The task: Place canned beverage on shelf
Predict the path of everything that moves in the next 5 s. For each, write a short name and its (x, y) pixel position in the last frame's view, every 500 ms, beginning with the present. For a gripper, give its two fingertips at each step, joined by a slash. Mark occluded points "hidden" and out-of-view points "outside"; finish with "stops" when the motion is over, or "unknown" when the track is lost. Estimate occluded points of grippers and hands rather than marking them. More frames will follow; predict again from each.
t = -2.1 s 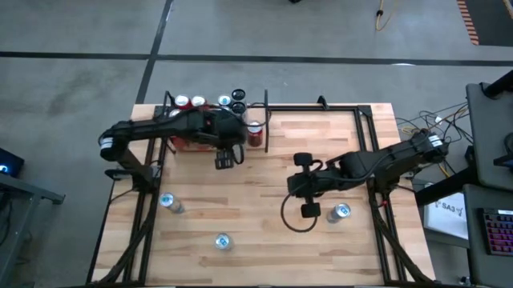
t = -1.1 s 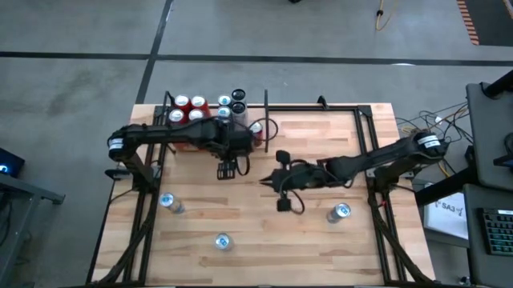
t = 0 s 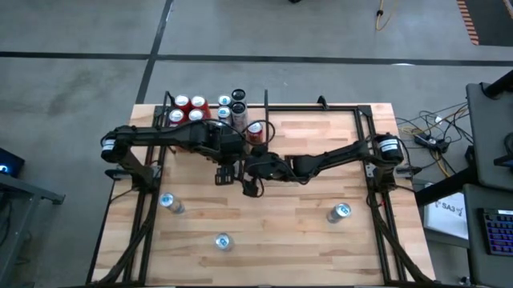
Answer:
silver can with black lid: (239, 166) (242, 164) (244, 163) (256, 156) (257, 155) (258, 154) (258, 153) (258, 153) (254, 153) (247, 152) (240, 151)
robot's left gripper: (232, 153)/(232, 167) (234, 152)/(233, 168) (232, 147)/(232, 165) (247, 142)/(250, 159) (253, 143)/(257, 158) (256, 143)/(260, 157) (254, 142)/(260, 160) (258, 142)/(263, 157) (251, 139)/(257, 151) (236, 140)/(243, 150) (238, 142)/(245, 152)
robot's right gripper: (233, 176)/(239, 158) (232, 170)/(235, 158) (248, 170)/(250, 158) (248, 163)/(252, 151) (248, 159)/(253, 147) (249, 159)/(253, 147) (248, 159)/(253, 147) (248, 159)/(253, 147) (249, 161)/(256, 143) (256, 157)/(263, 139) (246, 152)/(252, 133)

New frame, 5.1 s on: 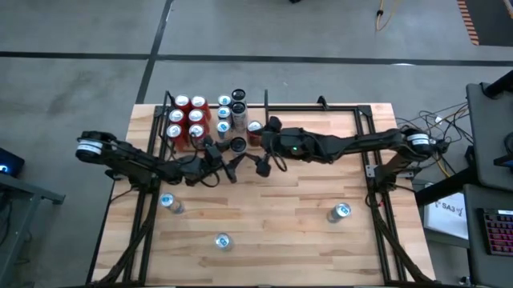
silver can with black lid: (239, 151) (238, 148) (239, 147) (240, 144) (240, 141) (240, 139) (239, 137) stops
robot's left gripper: (239, 142)/(246, 151) (238, 139)/(245, 149) (237, 138)/(246, 150) (229, 133)/(239, 147) (207, 119)/(218, 131) (201, 116)/(212, 128) stops
robot's right gripper: (242, 152)/(247, 133) (233, 150)/(239, 132) (233, 147)/(237, 135) (238, 139)/(242, 127) (232, 140)/(236, 128) (231, 137)/(236, 125) (231, 135)/(236, 124) (230, 136)/(237, 121) (231, 135)/(238, 120) (231, 133)/(238, 118) (232, 131)/(238, 115)

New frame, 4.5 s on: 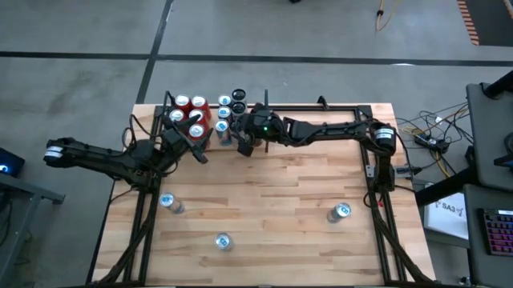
robot's left gripper: (200, 115)/(212, 127) (200, 115)/(212, 127) (200, 114)/(212, 127) (201, 115)/(213, 127) (201, 115)/(213, 127) (205, 119)/(216, 132) (209, 130)/(212, 133) (220, 134)/(220, 134) (217, 121)/(217, 121) (214, 118)/(214, 118) (208, 117)/(208, 117)
robot's right gripper: (231, 133)/(238, 118) (232, 131)/(238, 115) (233, 142)/(234, 137) (234, 137)/(234, 137) (235, 133)/(235, 133) (236, 134)/(236, 133) (252, 138)/(252, 138) (261, 143)/(262, 142) stops

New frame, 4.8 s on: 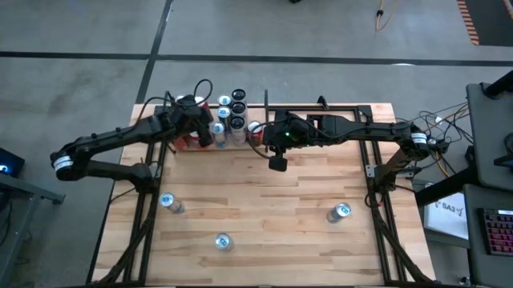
robot's left gripper: (212, 117)/(212, 117) (207, 124)/(207, 124) (212, 128)/(212, 128) (215, 129)/(215, 129) (211, 126)/(211, 126) (212, 156)/(212, 156) (197, 188)/(197, 188) (174, 198)/(174, 198) (168, 194)/(174, 202) (164, 190)/(175, 204) (163, 191)/(173, 206)
robot's right gripper: (262, 143)/(262, 143) (263, 143)/(263, 143) (263, 143)/(263, 143) (263, 144)/(263, 143) (263, 144)/(263, 143) (262, 151)/(262, 151) (261, 169)/(261, 169) (261, 174)/(261, 174) stops

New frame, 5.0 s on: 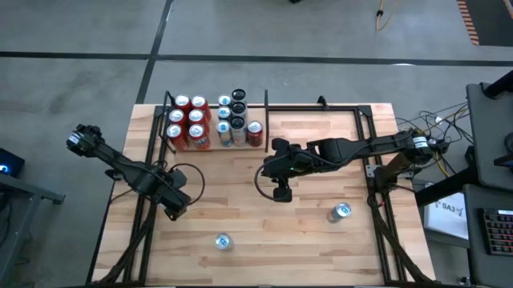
slim silver and blue can: (171, 203) hidden hidden hidden (186, 193) (197, 159) hidden hidden hidden hidden hidden
robot's left gripper: (163, 191)/(173, 205) (161, 192)/(172, 206) (164, 194)/(175, 208) (165, 196)/(172, 206) (174, 190)/(181, 200) (189, 150)/(195, 162) (186, 126)/(193, 138) (191, 126)/(197, 139) (192, 126)/(197, 139) (196, 131)/(200, 143) (203, 134)/(206, 146)

